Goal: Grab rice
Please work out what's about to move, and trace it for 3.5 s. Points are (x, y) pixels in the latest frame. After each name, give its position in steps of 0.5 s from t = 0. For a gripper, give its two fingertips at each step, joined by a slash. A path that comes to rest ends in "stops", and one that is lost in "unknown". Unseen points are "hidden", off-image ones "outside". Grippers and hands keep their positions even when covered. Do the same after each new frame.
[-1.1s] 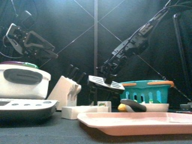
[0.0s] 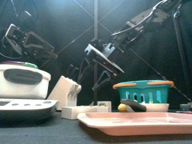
right gripper: (78, 82)/(93, 90) (77, 76)/(85, 86) (76, 74)/(78, 85) (71, 87)/(73, 93) (73, 103)/(76, 105) (74, 107)/(77, 108) (74, 111)/(78, 110) (75, 112)/(77, 111)

